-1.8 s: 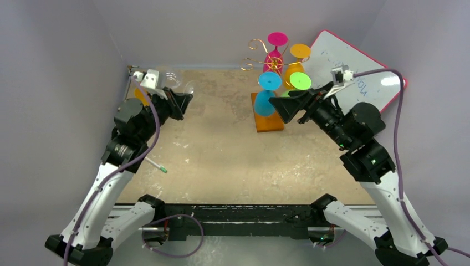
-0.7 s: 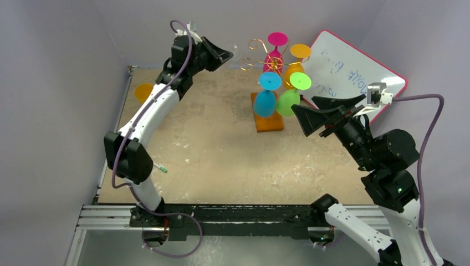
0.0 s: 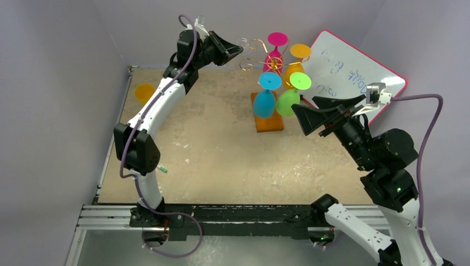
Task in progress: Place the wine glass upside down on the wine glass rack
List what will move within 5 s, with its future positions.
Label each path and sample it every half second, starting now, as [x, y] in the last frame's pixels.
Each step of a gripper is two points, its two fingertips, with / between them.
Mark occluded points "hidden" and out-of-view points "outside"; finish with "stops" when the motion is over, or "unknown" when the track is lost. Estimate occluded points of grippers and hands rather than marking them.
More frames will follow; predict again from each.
clear wine glass: [235, 57] [241, 58] [246, 58] [250, 56] [253, 54] [254, 50] [252, 48] [250, 53] [249, 56] [251, 61] [251, 62]
robot's left gripper: [242, 49]/[242, 49] [251, 53]/[252, 53] [253, 52]/[254, 51] [257, 49]/[258, 49] [259, 45]/[260, 44] [259, 41]/[260, 40] [257, 37]/[257, 37] [254, 43]/[254, 42] [250, 44]/[250, 43] [243, 47]/[245, 44] [206, 56]/[220, 50]

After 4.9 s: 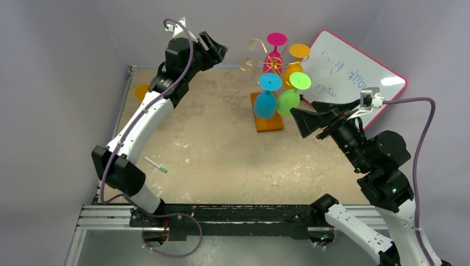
orange plastic wine glass: [148, 99] [148, 99] [148, 99] [148, 99] [147, 101] [154, 103] [168, 116] [197, 129] [213, 127] [219, 124] [220, 124]
robot's left gripper: [212, 54]/[225, 48] [168, 76]/[187, 75] [151, 85]/[161, 84] [147, 90]/[155, 90] [154, 92]/[156, 92] [161, 91]/[161, 91] [173, 103]/[174, 103] [201, 117]/[202, 117] [212, 116]/[213, 116] stops
robot's right gripper: [292, 107]/[312, 100] [290, 107]/[310, 101] [289, 108]/[310, 102] [290, 109]/[311, 102] [288, 107]/[308, 101] [286, 109]/[307, 103] [297, 110]/[320, 104] [283, 127]/[301, 107] [265, 146]/[266, 128] [249, 149]/[247, 138] [245, 146]/[243, 139]

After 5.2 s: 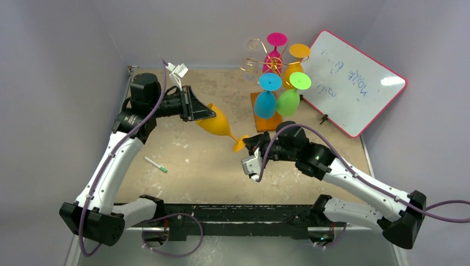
orange plastic wine glass: [220, 125] [220, 123] [221, 120] [220, 117] [219, 115] [219, 115] [218, 116] [218, 109] [224, 92] [234, 83] [242, 78]
robot's left gripper: [215, 113]/[215, 113] [208, 103]/[214, 103] [197, 98]/[204, 101] [203, 113]/[208, 118] [206, 121]/[209, 125] [208, 121]/[208, 121] [207, 120]/[207, 120] [208, 107]/[208, 107] [214, 85]/[214, 85] [228, 77]/[228, 77] [235, 71]/[236, 70]
robot's right gripper: [243, 142]/[243, 141] [241, 147]/[241, 147] [234, 148]/[234, 147] [225, 140]/[225, 139] [224, 128]/[224, 128] [225, 125]/[225, 125] [223, 126]/[227, 123] [240, 119]/[252, 111] [267, 112]/[279, 102] [268, 111]/[281, 102] [272, 110]/[285, 102]

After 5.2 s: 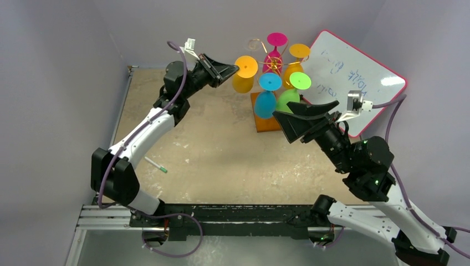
robot's left gripper: [237, 67]/[238, 67] [244, 66]/[245, 66] [246, 63]/[246, 62] [245, 62]/[245, 62] [242, 61]/[243, 61] [241, 60]/[241, 60] [237, 59]/[238, 59] [238, 64]/[238, 63] [239, 69]/[239, 68] [237, 76]/[240, 73] [223, 88]/[233, 82]
robot's right gripper: [274, 110]/[287, 101] [276, 110]/[289, 102] [276, 112]/[289, 103] [278, 112]/[291, 103] [278, 112]/[291, 103] [278, 112]/[291, 103] [278, 112]/[291, 103] [276, 112]/[289, 103] [270, 113]/[285, 104] [271, 114]/[285, 105] [267, 118]/[285, 110]

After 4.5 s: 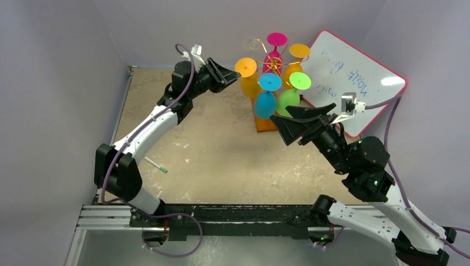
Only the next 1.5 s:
robot's left gripper: [236, 78]/[239, 74] [219, 90]/[230, 84] [188, 100]/[205, 96] [164, 106]/[183, 103]
robot's right gripper: [271, 114]/[286, 105] [267, 119]/[286, 112] [273, 124]/[294, 120] [292, 111]/[314, 110]

